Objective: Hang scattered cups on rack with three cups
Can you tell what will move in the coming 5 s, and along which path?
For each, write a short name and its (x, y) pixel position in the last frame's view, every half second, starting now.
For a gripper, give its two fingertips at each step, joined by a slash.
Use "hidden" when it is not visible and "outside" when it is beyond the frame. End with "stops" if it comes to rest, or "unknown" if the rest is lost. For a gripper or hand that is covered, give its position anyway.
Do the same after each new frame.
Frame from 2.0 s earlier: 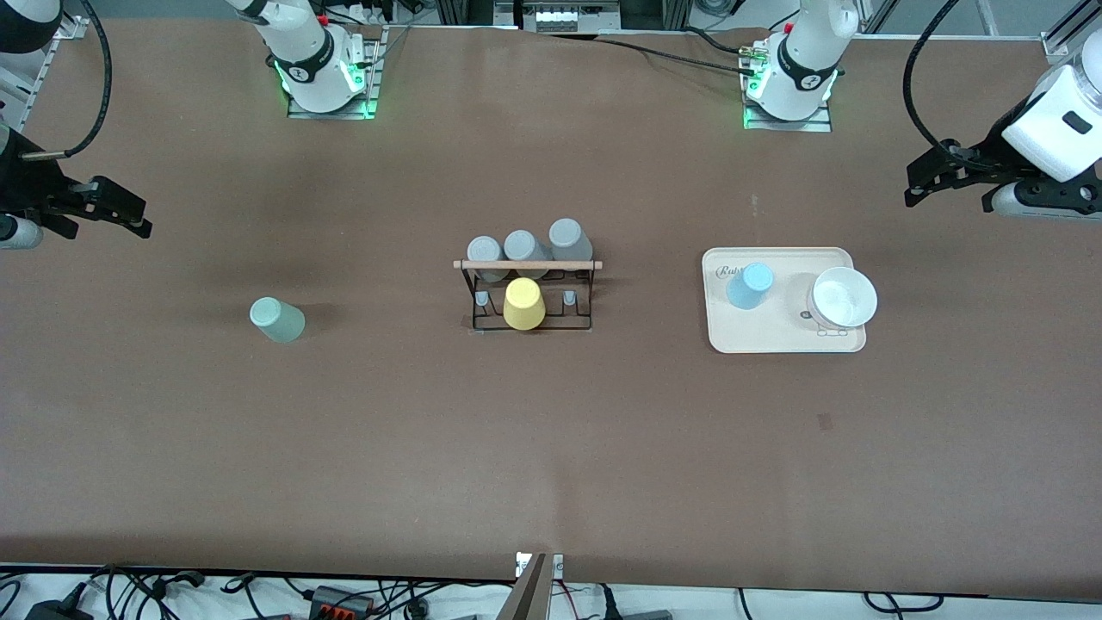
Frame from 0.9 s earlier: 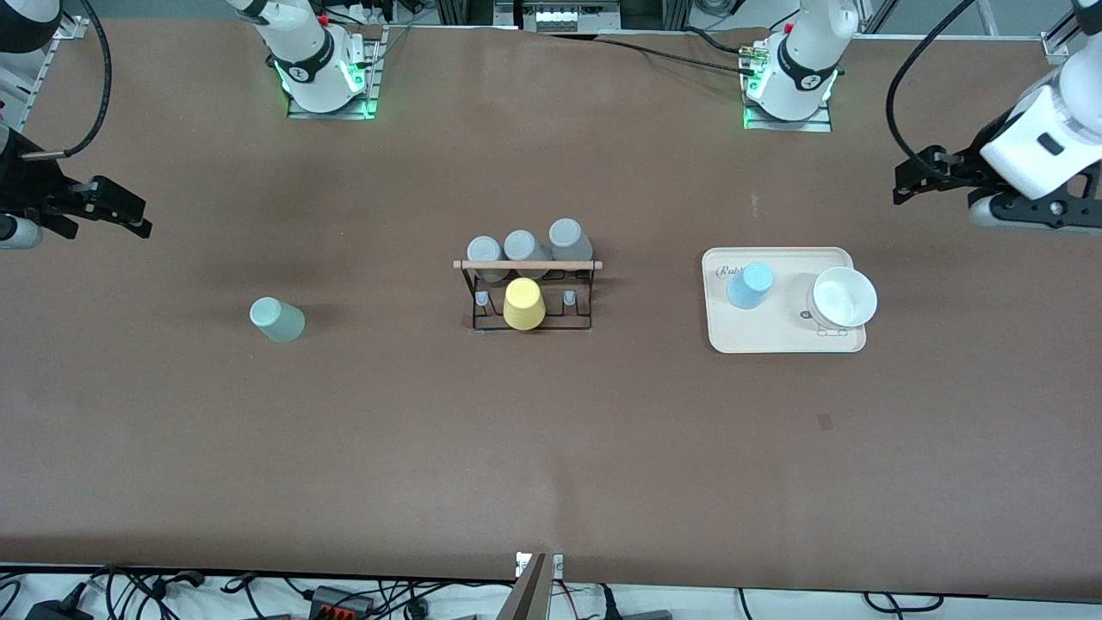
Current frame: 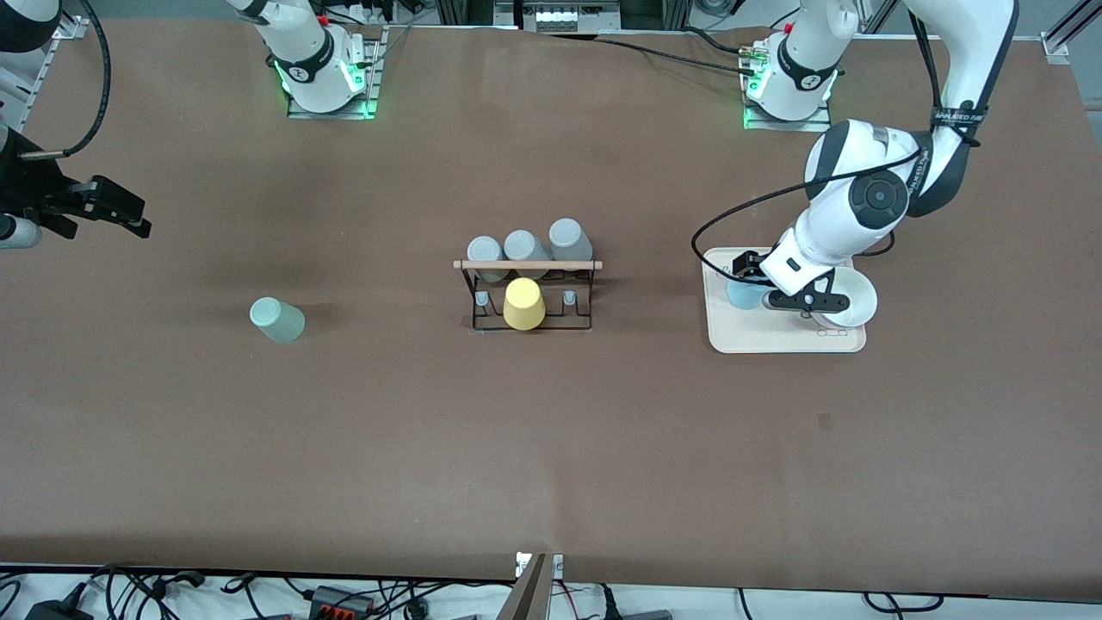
light blue cup: (749, 286) (749, 286) (749, 291) (749, 297) (723, 308) (638, 319) (580, 313) hidden hidden hidden hidden
robot's left gripper: (742, 277)/(790, 280) (743, 274)/(790, 278) (731, 276)/(775, 281) (736, 284)/(767, 288) (732, 296)/(769, 302) (617, 305)/(655, 309) (560, 293)/(597, 296) (550, 288)/(587, 291) (545, 284)/(580, 287) (549, 288)/(583, 292) (542, 286)/(591, 292)
robot's right gripper: (76, 232)/(144, 232) (77, 233)/(145, 232) (77, 233)/(145, 232) (78, 233)/(145, 232) (78, 233)/(145, 233) (79, 234)/(146, 234) (90, 241)/(156, 241) (98, 246)/(163, 246) (113, 254)/(176, 253) (123, 257)/(184, 257) (126, 257)/(186, 256)

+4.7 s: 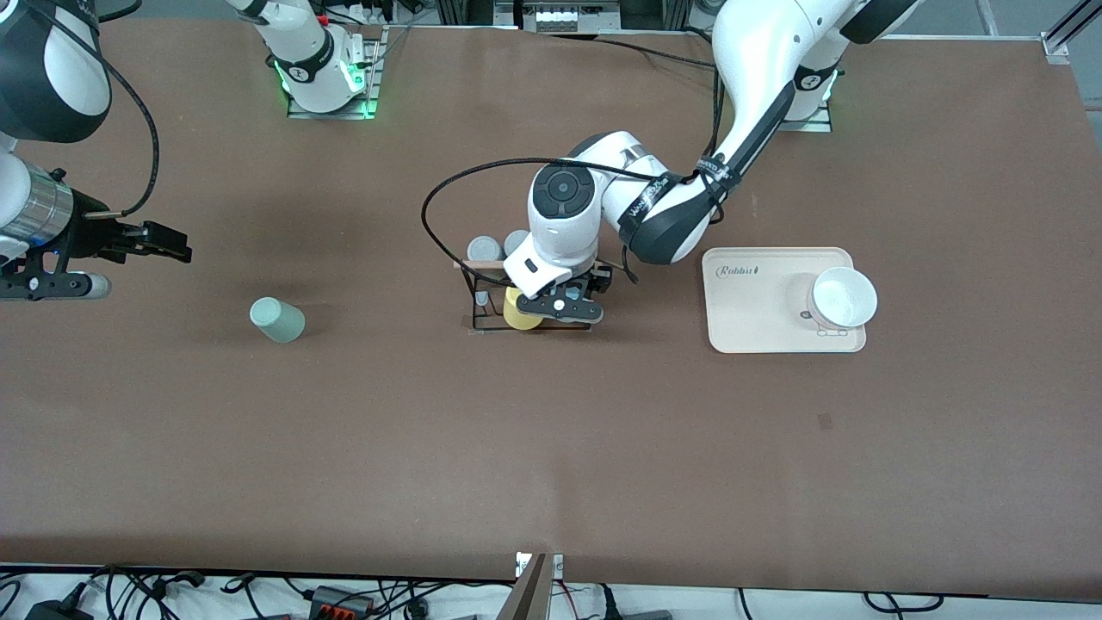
mint green cup: (277, 319) (277, 319) (277, 319) (277, 319) (277, 319) (277, 319) (277, 319) (276, 319) (274, 320) (294, 319) (343, 316)
robot's left gripper: (549, 288)/(583, 292) (541, 288)/(591, 294) (615, 303)/(674, 300) (772, 281)/(840, 276) (893, 237)/(963, 242) (919, 222)/(991, 230) stops
robot's right gripper: (125, 257)/(186, 256) (127, 257)/(187, 257) (148, 262)/(206, 260) (175, 281)/(230, 279) (217, 301)/(268, 298) (241, 314)/(288, 313) (242, 313)/(288, 312) (245, 312)/(290, 312) (254, 312)/(285, 312) (236, 313)/(269, 312) (272, 310)/(310, 307)

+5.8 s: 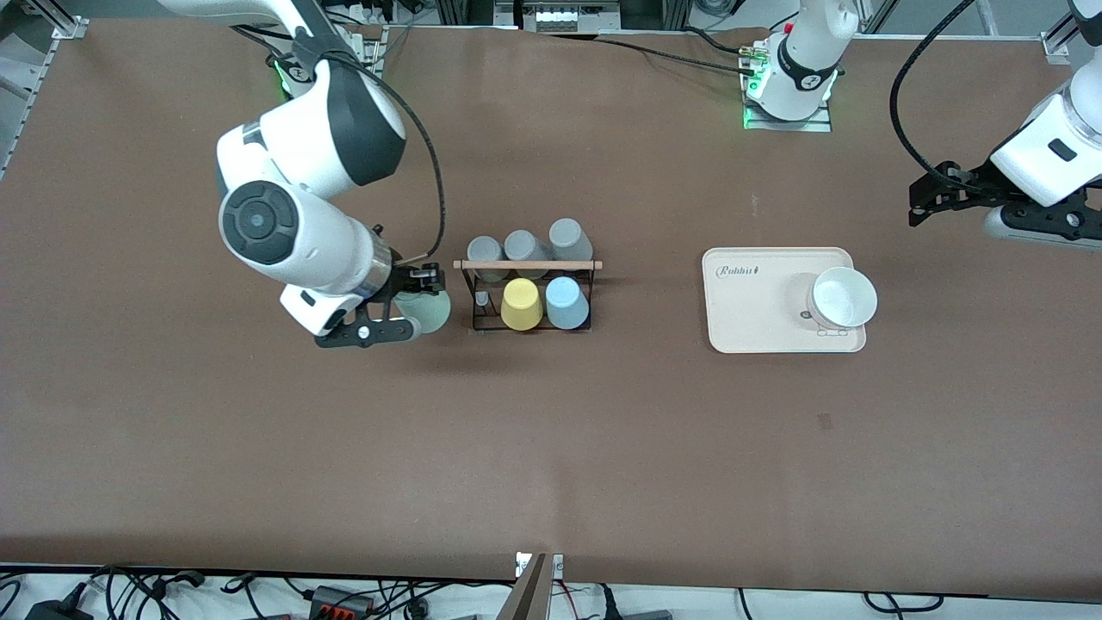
mint green cup: (424, 310) (469, 306) (480, 307) stops
robot's right gripper: (393, 293)/(431, 290) (442, 288)/(479, 282) (451, 289)/(487, 281) (453, 291)/(488, 284) (454, 294)/(489, 288) (456, 297)/(490, 291) (449, 300)/(496, 291) (425, 311)/(478, 303) (298, 326)/(360, 321) (150, 331)/(215, 332) (77, 296)/(146, 299)

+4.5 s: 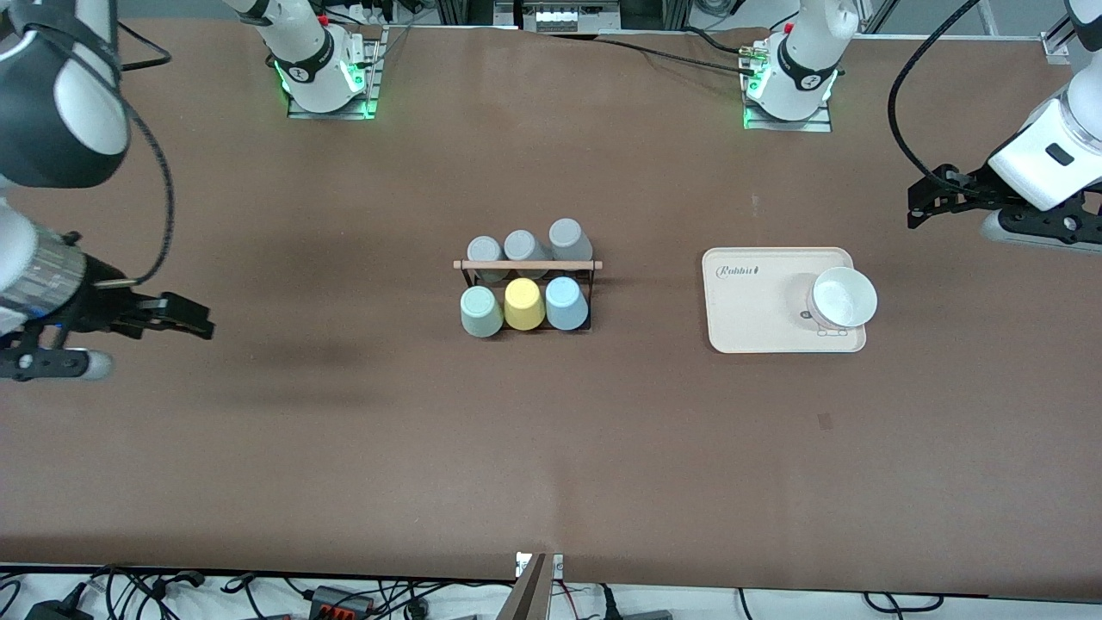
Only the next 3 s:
robot's right gripper: (147, 331)/(212, 332) (75, 295)/(144, 297) (69, 279)/(139, 278) (91, 247)/(158, 245) (85, 243)/(151, 242) (81, 239)/(148, 238) (72, 237)/(139, 237)

